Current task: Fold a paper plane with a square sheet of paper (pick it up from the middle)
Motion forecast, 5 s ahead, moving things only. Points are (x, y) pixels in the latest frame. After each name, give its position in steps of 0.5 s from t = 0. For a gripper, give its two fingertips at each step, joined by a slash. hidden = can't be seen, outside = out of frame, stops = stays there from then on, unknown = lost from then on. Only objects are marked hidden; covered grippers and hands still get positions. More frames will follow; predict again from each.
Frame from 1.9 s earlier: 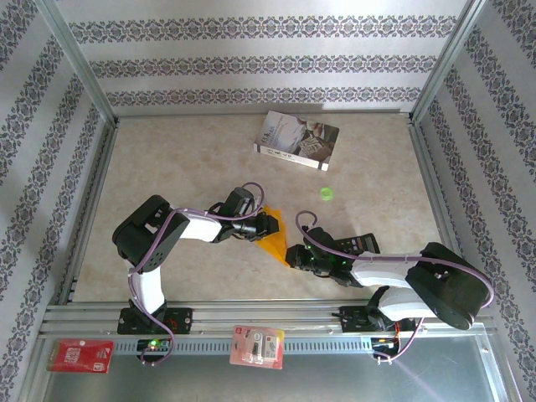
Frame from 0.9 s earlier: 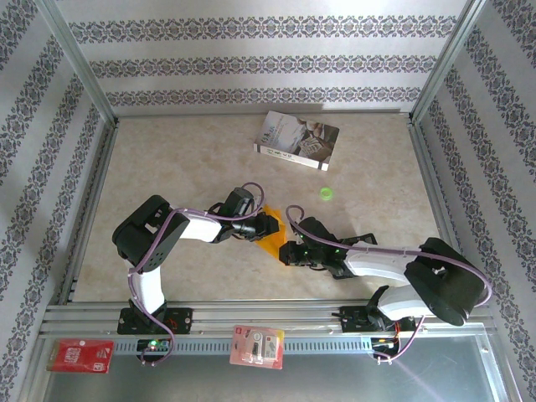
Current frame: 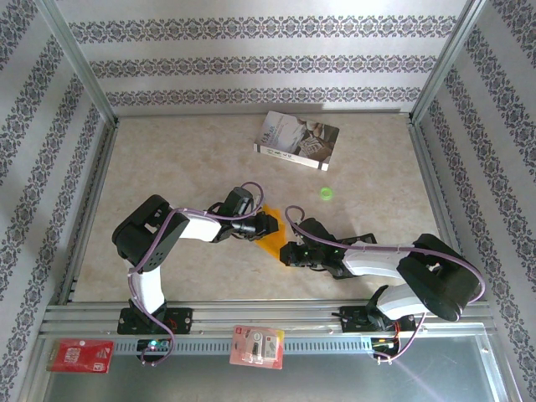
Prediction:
robot's right gripper: (280, 256)/(282, 256) (281, 256)/(282, 256) (282, 256)/(283, 256) (279, 249)/(281, 250) (279, 251)/(280, 251) (278, 249)/(279, 250) (279, 253)/(279, 253) (280, 258)/(281, 258) (282, 263)/(282, 263) (291, 266)/(291, 266) (274, 250)/(275, 250)

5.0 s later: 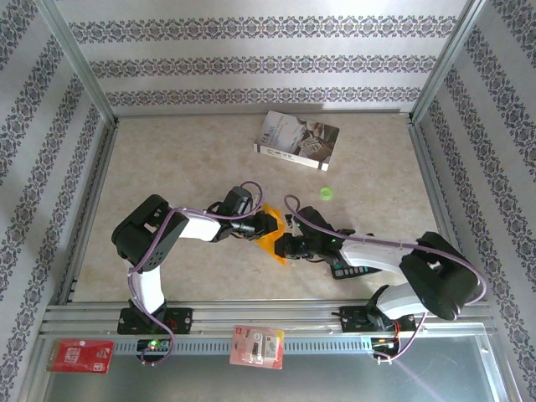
robot's left gripper: (274, 230)/(278, 229) (274, 230)/(278, 229) (274, 230)/(278, 229) (274, 230)/(278, 228) (275, 229)/(278, 227) (277, 234)/(281, 232) (278, 241)/(282, 239) (278, 241)/(282, 239) (279, 241)/(283, 239) (279, 239)/(281, 239) (280, 246)/(280, 246)

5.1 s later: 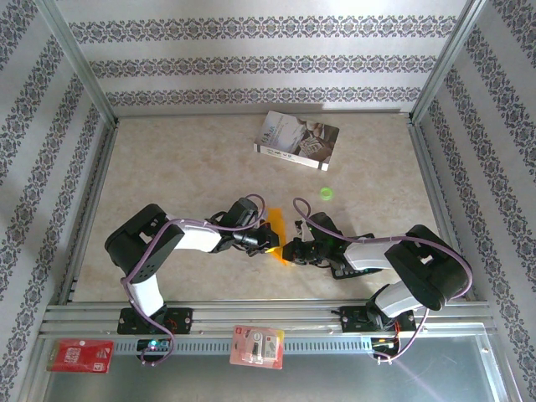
robot's left gripper: (281, 246)/(281, 246) (280, 249)/(280, 249) (280, 248)/(280, 248) (277, 240)/(277, 240) (272, 229)/(272, 229) (270, 222)/(270, 222) (270, 213)/(270, 213) (268, 204)/(269, 204) (264, 197)/(265, 197) (276, 215)/(277, 214) (270, 215)/(270, 215)

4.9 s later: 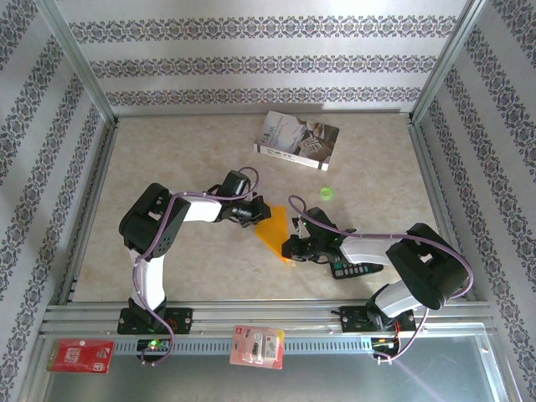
orange paper: (273, 231) (273, 233) (274, 234) (274, 234) (274, 234) (273, 235) (278, 230) (303, 201) (302, 204) (286, 223) (286, 224)
robot's left gripper: (271, 217)/(271, 217) (263, 204)/(265, 202) (250, 213)/(256, 210) (252, 226)/(259, 222) (253, 227)/(259, 223) (253, 227)/(260, 223) (254, 227)/(260, 223) (240, 210)/(246, 205) (215, 200)/(221, 195) (209, 214)/(214, 207) (238, 229)/(243, 225)
robot's right gripper: (283, 254)/(283, 254) (283, 255)/(283, 255) (287, 249)/(292, 249) (286, 244)/(293, 244) (284, 242)/(290, 242) (284, 244)/(288, 245) (282, 246)/(283, 246) (305, 215)/(305, 215) (304, 221)/(304, 221) (273, 237)/(279, 234) (296, 237)/(297, 237)

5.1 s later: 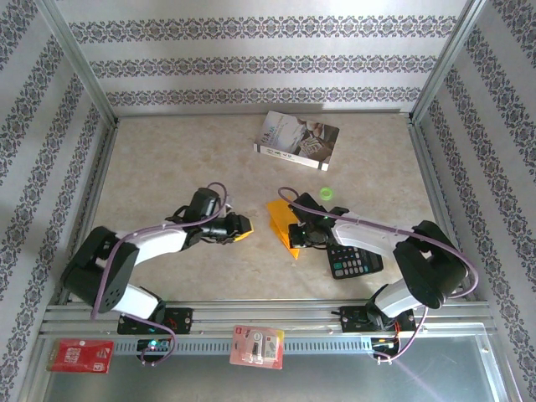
orange paper: (286, 224) (281, 226) (274, 221) (273, 217) (271, 221) (268, 229) stops
robot's left gripper: (249, 232)/(253, 229) (274, 228)/(275, 228) (270, 222)/(271, 222) (265, 217)/(269, 215) (269, 239)/(269, 239) (260, 253)/(260, 253) (260, 254)/(260, 254) (260, 254)/(260, 254) (260, 254)/(260, 254) (258, 252)/(262, 250) (256, 244)/(265, 248)
robot's right gripper: (295, 240)/(296, 240) (282, 244)/(283, 244) (267, 245)/(269, 245) (296, 216)/(302, 218) (292, 213)/(304, 217) (278, 232)/(290, 236) (273, 236)/(284, 240) (275, 236)/(284, 240) (276, 237)/(281, 239) (279, 235)/(280, 236) (278, 231)/(278, 231)

